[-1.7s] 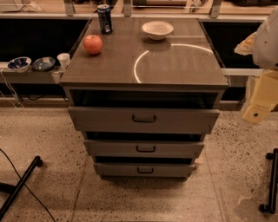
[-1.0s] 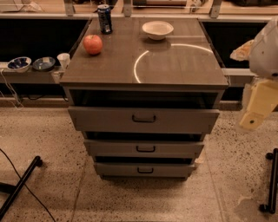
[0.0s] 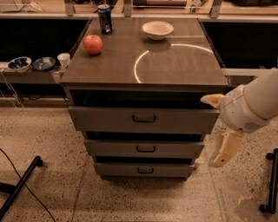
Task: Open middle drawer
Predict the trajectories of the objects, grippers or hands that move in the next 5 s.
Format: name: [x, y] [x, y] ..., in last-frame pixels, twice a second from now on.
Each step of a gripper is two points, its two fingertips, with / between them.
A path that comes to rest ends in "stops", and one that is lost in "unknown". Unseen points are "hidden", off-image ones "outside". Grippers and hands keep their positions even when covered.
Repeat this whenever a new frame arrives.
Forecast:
robot gripper: [201, 100]/[212, 166] [184, 117]/[198, 179] [168, 133]/[185, 192] [170, 135]/[184, 189] [177, 138]/[187, 187] [175, 139]/[186, 186] [173, 139]/[186, 185] [172, 139]/[185, 183] [172, 138]/[183, 180] [173, 136]/[180, 177] [172, 136]/[178, 174]

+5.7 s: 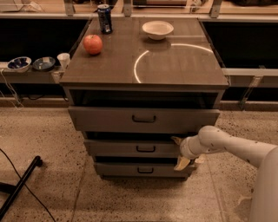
gray drawer with black handle: [144, 146] [144, 146] [144, 146] [144, 148] [144, 150] [144, 152] [144, 155] [144, 158] [144, 161] stops
robot gripper: [172, 137]/[175, 170] [170, 139]/[173, 169] [169, 140]/[172, 169] [169, 143]/[173, 172] [168, 147]/[173, 177] [168, 152]/[174, 182] [168, 158]/[176, 188] [169, 164]/[177, 194] [170, 171]/[179, 200] [171, 164]/[181, 193] [172, 160]/[178, 180]

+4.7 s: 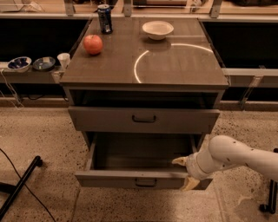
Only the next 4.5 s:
gray drawer with black handle: [144, 162] [144, 162] [144, 162] [144, 162] [144, 162] [144, 163] [144, 165] [144, 169] [144, 172] [144, 175]
robot gripper: [172, 162]/[181, 190] [172, 159]/[177, 175] [171, 157]/[172, 161] [168, 160]/[169, 163] [165, 162]/[167, 166] [165, 168]/[167, 171] [165, 173]/[168, 177] [167, 180]/[170, 184] [169, 187]/[172, 191] [170, 192]/[173, 196]

